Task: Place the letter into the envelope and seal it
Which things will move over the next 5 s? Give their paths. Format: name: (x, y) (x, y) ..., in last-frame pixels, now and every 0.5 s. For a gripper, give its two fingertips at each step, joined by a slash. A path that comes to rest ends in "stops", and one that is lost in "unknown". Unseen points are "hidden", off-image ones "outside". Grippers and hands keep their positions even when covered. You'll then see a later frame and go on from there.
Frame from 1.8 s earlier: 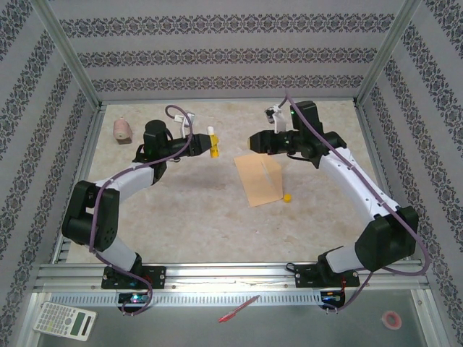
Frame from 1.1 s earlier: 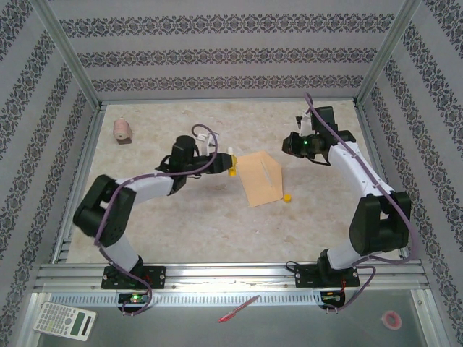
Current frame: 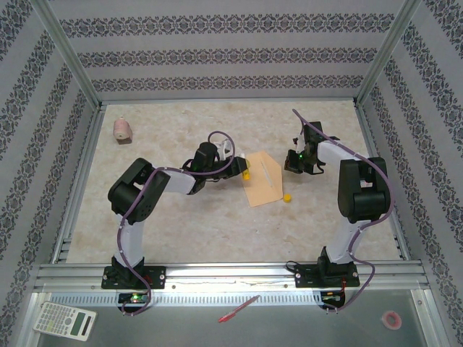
robot's right gripper: (287, 169)/(287, 169) (284, 168)/(284, 168) (277, 168)/(277, 168) (265, 169)/(265, 169) (259, 178)/(259, 178) (258, 182)/(258, 182) (258, 182)/(258, 182) (255, 170)/(255, 170) (255, 173)/(255, 173) (257, 175)/(257, 175) (259, 187)/(259, 187)

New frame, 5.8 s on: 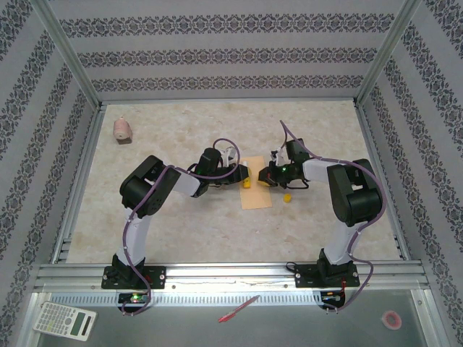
yellow glue stick: (245, 175) (245, 175) (245, 175) (245, 175) (245, 175) (245, 174) (245, 173) (243, 164) (234, 152) (219, 136) (219, 130)
robot's left gripper: (246, 173)/(249, 172) (246, 173)/(249, 172) (247, 173)/(249, 173) (247, 173)/(249, 173) (247, 173)/(249, 173) (246, 174)/(249, 173) (246, 173)/(249, 172) (245, 161)/(249, 162) (236, 152)/(239, 153) (221, 132)/(223, 133) (226, 119)/(226, 118)
robot's right gripper: (257, 180)/(257, 180) (253, 180)/(253, 180) (254, 180)/(254, 180) (258, 184)/(258, 184) (258, 191)/(258, 191) (259, 190)/(259, 190) (260, 182)/(260, 182) (261, 173)/(262, 174) (258, 162)/(266, 167) (246, 145)/(255, 150) (228, 139)/(234, 138)

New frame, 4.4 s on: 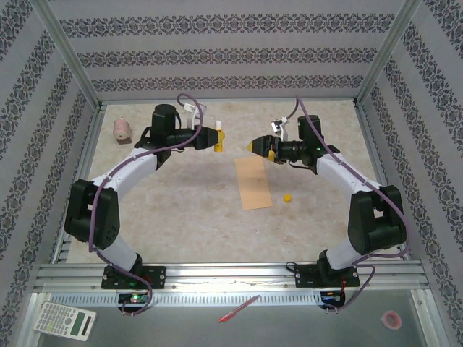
yellow glue stick: (218, 137) (219, 131) (220, 126) (221, 120) (220, 119) (218, 119) (217, 124) (216, 127) (226, 126) (232, 123) (236, 120)
robot's left gripper: (221, 135)/(223, 135) (226, 120)/(226, 120) (225, 117)/(224, 116) (224, 116)/(223, 116) (224, 115)/(223, 115) (222, 115)/(222, 115) (220, 122)/(222, 120) (219, 125)/(222, 124) (230, 124)/(232, 125) (238, 117)/(237, 118) (239, 117)/(239, 118)
robot's right gripper: (248, 148)/(258, 154) (229, 139)/(236, 139) (225, 136)/(230, 136) (222, 134)/(225, 134) (220, 135)/(221, 134) (217, 135)/(219, 134) (214, 139)/(218, 138) (215, 142)/(218, 141) (218, 143)/(230, 140) (234, 132)/(239, 132) (234, 134)/(236, 134)

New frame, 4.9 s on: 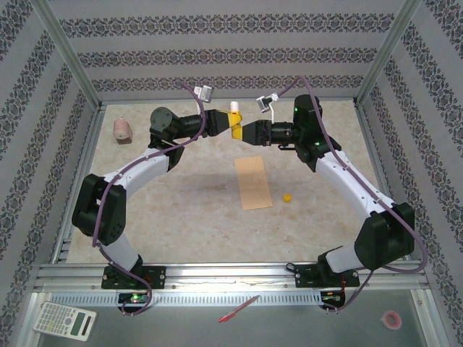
yellow glue stick: (236, 120) (236, 119) (233, 119) (223, 124) (215, 129) (215, 130) (219, 127) (221, 120) (223, 118) stops
robot's left gripper: (239, 117)/(239, 118) (239, 116)/(239, 116) (238, 115)/(238, 115) (225, 115)/(227, 115) (216, 128)/(220, 127) (216, 128)/(220, 127) (221, 120)/(224, 120) (225, 117)/(226, 118) (228, 113)/(228, 113) stops
robot's right gripper: (234, 133)/(237, 133) (234, 135)/(236, 135) (233, 134)/(234, 134) (218, 134)/(221, 134) (213, 145)/(216, 144) (213, 146)/(216, 144) (223, 136)/(237, 134) (238, 134)/(241, 135) (228, 137)/(230, 137) (226, 132)/(227, 132) (225, 131)/(225, 131)

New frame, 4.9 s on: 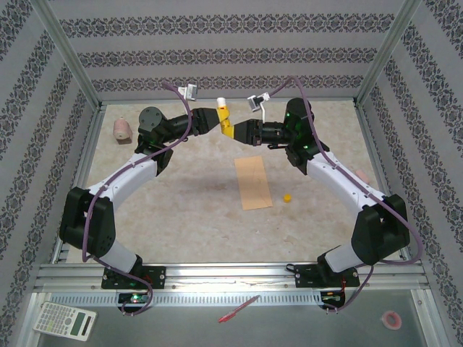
yellow glue stick: (224, 116) (223, 115) (220, 119) (219, 124) (222, 129) (229, 140) (227, 154) (226, 164) (225, 172) (225, 180) (224, 183)
robot's left gripper: (227, 112)/(227, 112) (227, 112)/(227, 112) (223, 116)/(225, 115) (220, 123)/(223, 121) (224, 127)/(227, 126) (234, 134)/(237, 136) (229, 152)/(232, 156) (227, 157)/(229, 162) (227, 170)/(229, 175) (226, 180)/(228, 185) (224, 188)/(226, 192)
robot's right gripper: (225, 132)/(225, 132) (222, 131)/(223, 131) (216, 135)/(219, 134) (215, 141)/(219, 140) (216, 146)/(226, 143) (253, 138)/(279, 137) (277, 143)/(299, 149) (271, 150)/(288, 156) (276, 165)/(293, 170) (284, 188)/(299, 192) (285, 193)/(297, 196)

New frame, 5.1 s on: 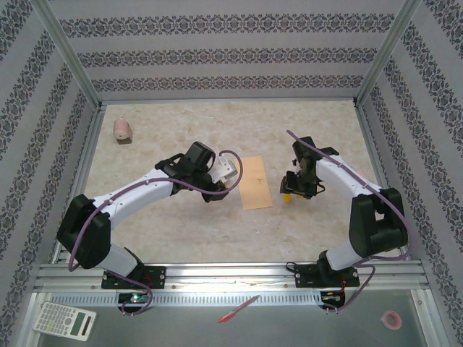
yellow glue stick: (224, 184) (224, 186) (224, 186) (224, 186) (225, 187) (227, 189) (228, 190) (230, 190) stops
small yellow cap: (287, 198) (287, 198) (287, 198) (287, 198) (282, 195) (270, 186) (258, 177) (253, 178) (248, 183) stops
robot's left gripper: (224, 188)/(226, 192) (224, 191)/(226, 195) (224, 191)/(226, 195) (224, 191)/(226, 195) (225, 190)/(227, 194) (226, 191)/(229, 195) (231, 195)/(232, 199) (233, 195)/(234, 199) stops
robot's right gripper: (285, 193)/(297, 196) (284, 194)/(295, 197) (283, 197)/(293, 199) (283, 198)/(292, 199) (284, 196)/(290, 197) (277, 181)/(282, 182) (261, 176)/(264, 178) (254, 176)/(257, 178) (250, 183)/(252, 185) stops

